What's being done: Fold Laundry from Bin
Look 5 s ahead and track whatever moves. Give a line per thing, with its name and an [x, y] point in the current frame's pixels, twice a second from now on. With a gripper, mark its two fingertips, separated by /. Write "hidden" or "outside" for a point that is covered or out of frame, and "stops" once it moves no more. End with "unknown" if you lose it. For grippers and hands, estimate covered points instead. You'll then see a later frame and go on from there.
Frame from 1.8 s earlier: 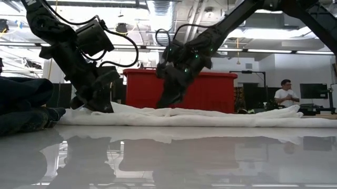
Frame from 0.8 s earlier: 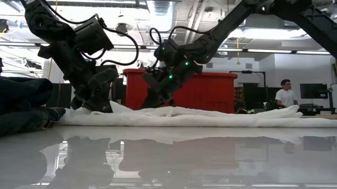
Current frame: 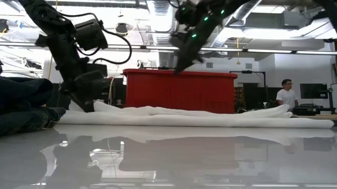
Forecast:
robot's left gripper: [95, 114]/[95, 114] [106, 83]/[106, 83] [132, 74]/[132, 74] [146, 87]/[146, 87] [160, 62]/[160, 62] [170, 40]/[171, 38] [181, 54]/[183, 46] [181, 55]/[184, 47] [179, 59]/[182, 51] [177, 58]/[179, 50] [166, 76]/[167, 73]
robot's right gripper: [173, 74]/[173, 74] [229, 95]/[230, 95] [256, 110]/[256, 109] [278, 109]/[279, 109] [282, 122]/[283, 122] [274, 102]/[278, 101] [273, 107]/[293, 105] [265, 117]/[287, 118] [271, 133]/[289, 132] [273, 128]/[275, 128] [252, 108]/[253, 108]

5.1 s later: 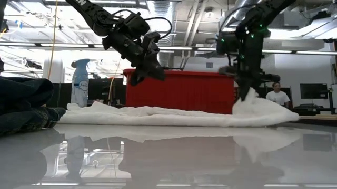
white towel: [183, 115] [180, 113] [180, 113] [179, 114] [172, 113] [164, 113] [159, 113] stops
robot's left gripper: [166, 77]/[167, 74] [149, 91]/[149, 90] [142, 104]/[142, 104] [155, 116]/[155, 116] [161, 113]/[161, 113] [162, 112]/[162, 112] [164, 111]/[164, 111] [166, 110]/[166, 110] [166, 110]/[166, 110] [163, 92]/[163, 92] [175, 51]/[175, 51]
robot's right gripper: [246, 103]/[247, 104] [226, 92]/[228, 92] [225, 91]/[227, 92] [225, 91]/[227, 92] [206, 82]/[207, 83] [190, 89]/[191, 90] [180, 91]/[183, 93] [175, 87]/[179, 91] [173, 76]/[182, 87] [214, 80]/[223, 84] [220, 92]/[229, 96]

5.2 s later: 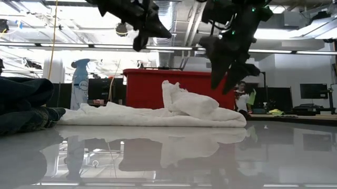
white towel: [157, 113] [157, 113] [156, 112] [155, 111] [153, 114] [153, 114] [153, 114] [152, 115] [151, 115] [151, 115] [148, 115]
robot's left gripper: [172, 37]/[172, 37] [165, 21]/[165, 21] [163, 21]/[163, 21] [162, 22]/[162, 22] [159, 27]/[159, 27] [157, 45]/[157, 45] [164, 76]/[164, 76] [159, 107]/[159, 107] [170, 85]/[170, 85] [171, 73]/[171, 73] [159, 112]/[159, 112]
robot's right gripper: [212, 90]/[223, 95] [203, 104]/[219, 109] [177, 88]/[181, 91] [161, 65]/[163, 69] [177, 69]/[181, 71] [190, 96]/[191, 96] [201, 103]/[202, 103] [204, 119]/[204, 119] [204, 118]/[204, 118] [202, 119]/[203, 118] [201, 119]/[201, 119]

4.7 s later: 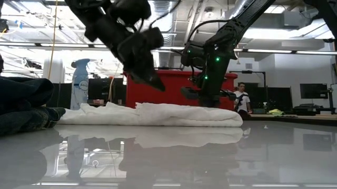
white towel: [151, 115] [146, 115] [144, 115] [144, 115] [144, 116] [144, 116] [143, 116] [153, 116] [182, 116] [207, 114] [213, 110]
robot's left gripper: [167, 85]/[167, 85] [153, 116]/[153, 116] [156, 108]/[156, 108] [160, 69]/[160, 69] [170, 90]/[170, 90] [165, 114]/[165, 114] [163, 116]/[163, 116] [163, 93]/[163, 93] [162, 86]/[162, 86] [163, 91]/[163, 91] [160, 116]/[160, 116]
robot's right gripper: [202, 119]/[202, 119] [199, 114]/[200, 114] [215, 90]/[224, 93] [204, 105]/[222, 113] [201, 104]/[219, 113] [204, 112]/[222, 120] [199, 129]/[212, 136] [217, 135]/[220, 136] [256, 118]/[259, 118] [262, 107]/[265, 107] [255, 89]/[258, 89]

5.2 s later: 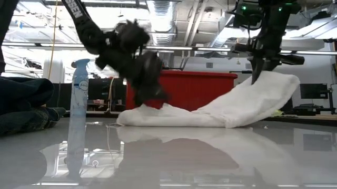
white towel: [217, 108] [219, 108] [219, 108] [219, 107] [219, 105] [216, 104] [211, 104] [206, 104] [194, 104] [183, 104] [173, 104]
robot's left gripper: [171, 101]/[171, 101] [214, 81]/[214, 81] [208, 104]/[208, 104] [209, 102]/[209, 102] [208, 112]/[208, 112] [213, 113]/[213, 113] [204, 112]/[204, 112] [178, 89]/[178, 89] [144, 74]/[144, 74] [111, 92]/[111, 92] [111, 116]/[111, 116]
robot's right gripper: [255, 85]/[258, 85] [255, 85]/[257, 85] [255, 85]/[258, 86] [253, 84]/[256, 85] [243, 73]/[245, 73] [230, 72]/[232, 73] [222, 74]/[224, 75] [223, 74]/[225, 75] [202, 69]/[204, 71] [195, 75]/[196, 77] [191, 72]/[193, 73]

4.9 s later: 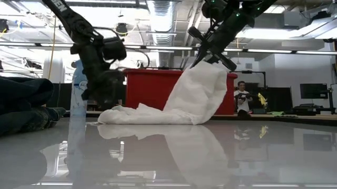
white towel: [173, 104] [172, 105] [172, 104] [162, 104] [158, 105] [153, 106] [141, 106] [136, 106] stops
robot's left gripper: [112, 112]/[112, 112] [121, 121]/[121, 121] [141, 111]/[141, 111] [145, 118]/[145, 118] [142, 108]/[142, 108] [124, 90]/[124, 90] [122, 91]/[122, 91] [124, 90]/[124, 90] [136, 80]/[136, 80] [133, 78]/[133, 78] [114, 90]/[114, 90]
robot's right gripper: [192, 70]/[193, 71] [187, 76]/[189, 77] [185, 74]/[187, 75] [161, 78]/[163, 79] [149, 82]/[151, 84] [146, 81]/[148, 82] [141, 77]/[143, 79] [138, 72]/[144, 80] [145, 72]/[151, 79] [147, 53]/[152, 62] [158, 67]/[163, 71]

